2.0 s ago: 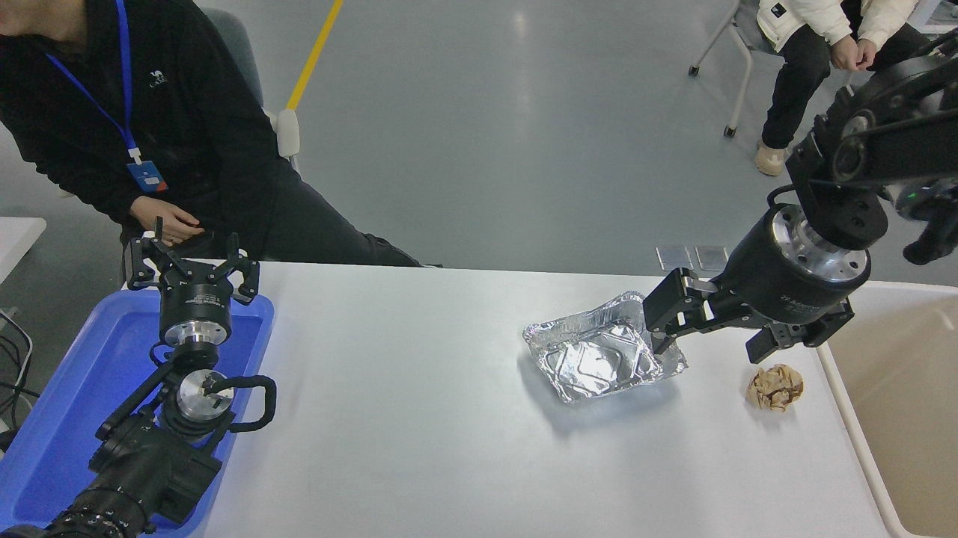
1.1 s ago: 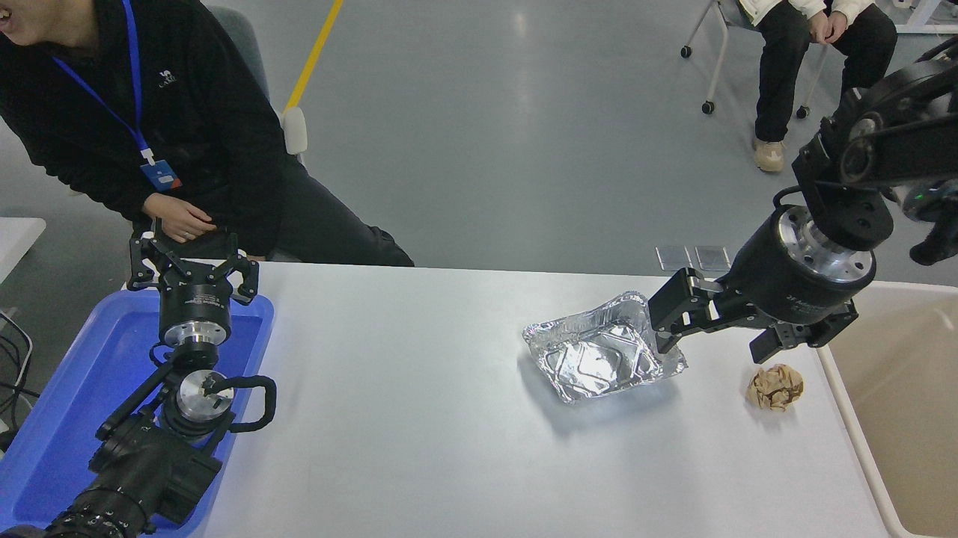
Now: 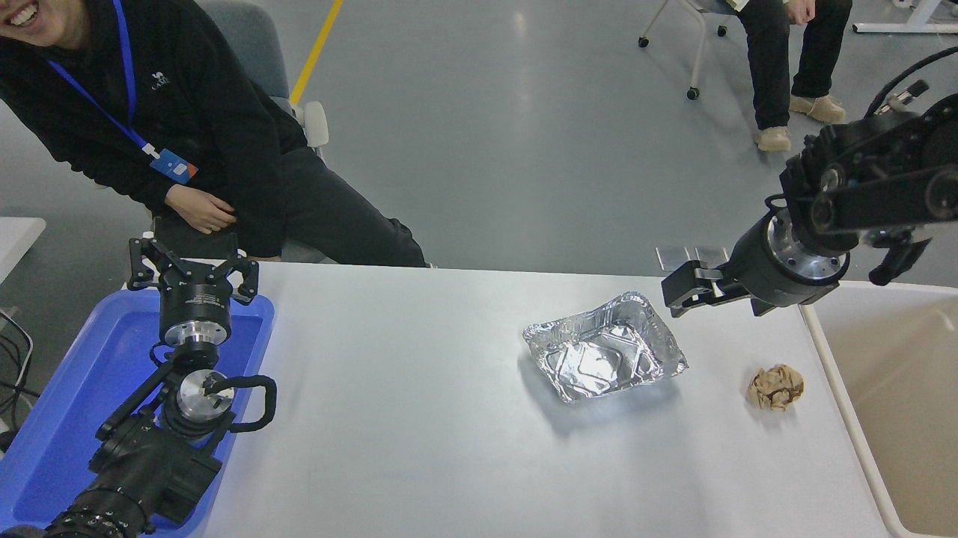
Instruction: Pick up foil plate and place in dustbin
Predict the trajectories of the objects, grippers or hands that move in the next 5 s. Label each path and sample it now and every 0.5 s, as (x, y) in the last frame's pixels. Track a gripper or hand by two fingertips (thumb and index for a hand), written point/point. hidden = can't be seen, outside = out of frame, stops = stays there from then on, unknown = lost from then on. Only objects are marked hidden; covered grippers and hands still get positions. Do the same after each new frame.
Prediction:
silver foil tray: (605, 348) (605, 348) (605, 348) (605, 348) (605, 348) (605, 348) (605, 348) (603, 344) (604, 333) (624, 318) (648, 281)
human hand on the right: outside outside (244, 260)/(257, 269) (100, 104)/(92, 111) (12, 7)/(0, 15) outside outside outside outside outside outside
robot's right gripper: (682, 306)/(758, 306) (649, 286)/(715, 282) (632, 280)/(691, 277) (645, 289)/(701, 283) (638, 320)/(691, 311) (644, 327)/(691, 320) (654, 328)/(678, 323) (664, 330)/(664, 330) (667, 318)/(667, 318) (687, 316)/(687, 316) (722, 267)/(722, 267)

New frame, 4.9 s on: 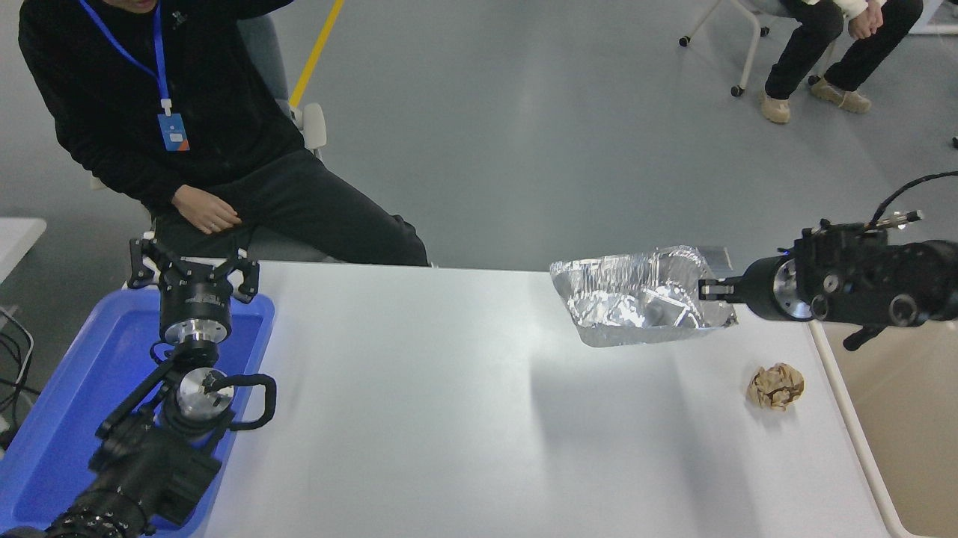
silver foil tray: (641, 296) (676, 218) (736, 127) (936, 52) hidden hidden (943, 364) (889, 471) hidden hidden hidden
human hand on the right: outside outside outside outside outside outside outside outside (278, 230)/(292, 248) (256, 228)/(264, 240) (235, 226)/(245, 238)
robot's right gripper: (718, 281)/(718, 281) (757, 206)/(757, 206) (840, 124)/(840, 124) outside outside outside outside outside outside outside (862, 197)/(908, 243)

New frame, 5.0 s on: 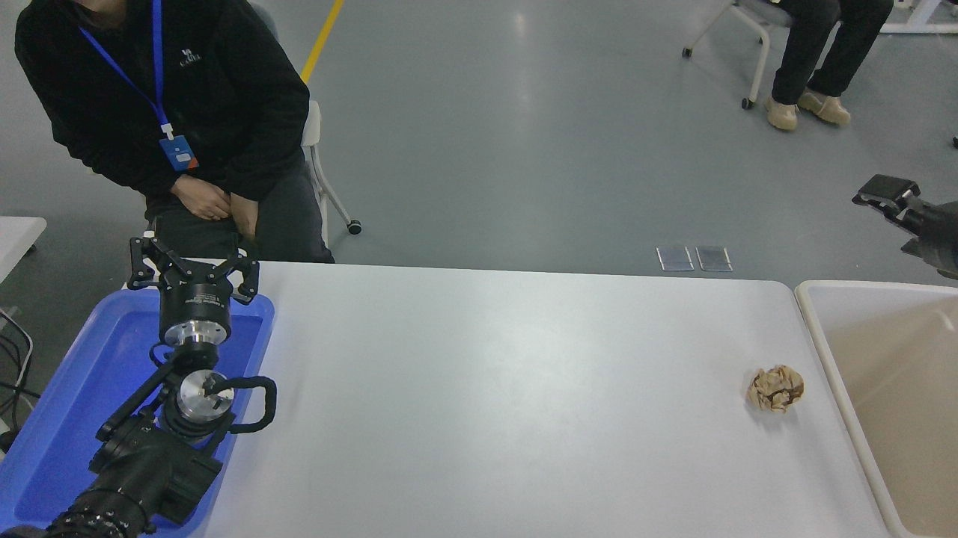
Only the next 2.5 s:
human hand on the left: (229, 200)/(229, 214) (199, 183)/(199, 203) (192, 171)/(192, 190) (186, 167)/(187, 185) (184, 163)/(184, 179) (186, 161)/(184, 175)
human hand on the right: (235, 226)/(245, 238) (217, 224)/(232, 232) (204, 218)/(222, 223) (197, 214)/(212, 219) (196, 200)/(208, 209) (201, 182)/(211, 197)
robot's right gripper: (863, 197)/(909, 243) (769, 212)/(832, 238) (689, 269)/(762, 266) (627, 314)/(701, 309) (617, 315)/(692, 323) (634, 323)/(714, 329)

